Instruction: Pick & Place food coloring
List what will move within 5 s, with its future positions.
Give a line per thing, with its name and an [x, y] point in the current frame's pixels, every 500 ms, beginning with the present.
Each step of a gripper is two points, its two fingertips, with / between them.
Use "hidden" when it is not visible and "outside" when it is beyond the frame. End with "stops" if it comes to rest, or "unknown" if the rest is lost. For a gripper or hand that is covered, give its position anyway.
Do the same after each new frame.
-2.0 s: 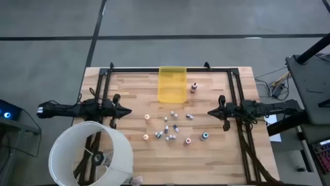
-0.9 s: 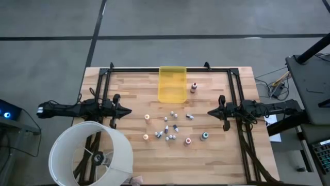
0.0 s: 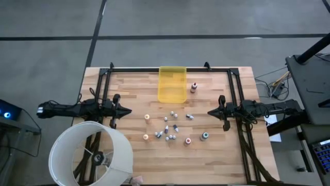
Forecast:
robot's left gripper: [133, 113]/[133, 113] [133, 113]/[133, 113] [133, 111]/[133, 111] [125, 99]/[125, 99] [121, 91]/[121, 91] [122, 82]/[122, 82] [128, 80]/[128, 80] [128, 73]/[128, 73] [132, 67]/[132, 67] [132, 65]/[132, 65] [129, 62]/[129, 62]
robot's right gripper: [207, 113]/[207, 113] [208, 111]/[208, 111] [211, 106]/[211, 106] [215, 97]/[215, 97] [225, 88]/[225, 88] [227, 79]/[227, 79] [223, 74]/[223, 74] [218, 69]/[218, 69] [214, 61]/[214, 61] [203, 61]/[203, 61] [198, 63]/[198, 63]

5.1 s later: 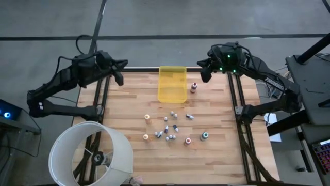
robot's left gripper: [129, 61]/[129, 61] [133, 63]/[133, 63] [137, 72]/[137, 72] [139, 78]/[139, 78] stops
robot's right gripper: [197, 63]/[197, 63] [200, 63]/[200, 63] [201, 69]/[201, 69] [200, 78]/[200, 78] [200, 78]/[200, 77] [199, 76]/[201, 73] [199, 70]/[202, 67] [198, 73]/[200, 69] [196, 78]/[197, 73] [194, 82]/[195, 78] [194, 85]/[195, 81]

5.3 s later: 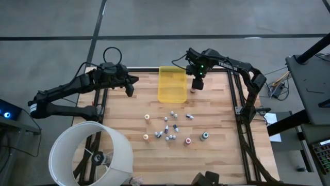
red food coloring bottle: [194, 87] [194, 87] [194, 87] [194, 86] [193, 84] [193, 82] [190, 79] [186, 74] [183, 69] stops
robot's right gripper: [195, 85]/[195, 80] [194, 86]/[195, 82] [194, 87]/[194, 83] [194, 87]/[194, 84] [195, 87]/[195, 84] [194, 83]/[195, 80] [192, 72]/[193, 69] [186, 62]/[188, 60] [183, 65]/[185, 62] [182, 67]/[184, 65] [183, 68]/[184, 66]

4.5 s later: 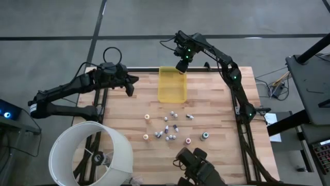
robot's left gripper: [139, 79]/[139, 79] [139, 80]/[139, 80] [139, 80]/[139, 80] [139, 80]/[139, 80] [139, 81]/[139, 81] [139, 81]/[139, 81] [140, 81]/[140, 81] [142, 88]/[142, 89] [145, 92]/[145, 97] [149, 101]/[150, 107] [150, 110]/[149, 116]
robot's right gripper: [182, 67]/[184, 65] [183, 68]/[184, 66] [182, 68]/[184, 66] [182, 69]/[184, 66] [183, 68]/[185, 64] [183, 67]/[185, 63] [182, 74]/[183, 69] [191, 84]/[192, 78] [201, 83]/[201, 77] [206, 81]/[206, 75] [206, 81]/[207, 75]

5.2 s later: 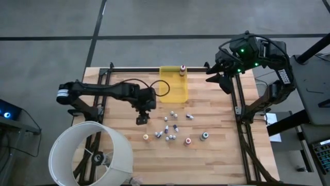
robot's left gripper: [150, 112]/[149, 118] [148, 114]/[147, 120] [148, 114]/[147, 120] [146, 114]/[146, 120] [148, 114]/[148, 119] [148, 115]/[148, 118] [152, 111]/[152, 114] [156, 90]/[157, 93] [161, 84]/[162, 87] [165, 71]/[167, 74] [161, 69]/[163, 71]

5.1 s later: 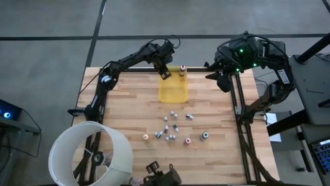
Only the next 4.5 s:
robot's left gripper: [162, 69]/[163, 71] [164, 65]/[166, 68] [163, 65]/[165, 68] [163, 67]/[164, 69] [161, 67]/[163, 70] [160, 65]/[162, 68] [162, 63]/[164, 66] [168, 76]/[170, 80] [173, 87]/[175, 91] [177, 97]/[179, 102]
robot's right gripper: [206, 77]/[207, 71] [206, 77]/[207, 71] [206, 77]/[207, 71] [206, 77]/[207, 71] [206, 77]/[207, 71] [206, 77]/[207, 71] [206, 77]/[207, 71] [206, 79]/[206, 73] [205, 91]/[205, 85] [204, 104]/[204, 99]

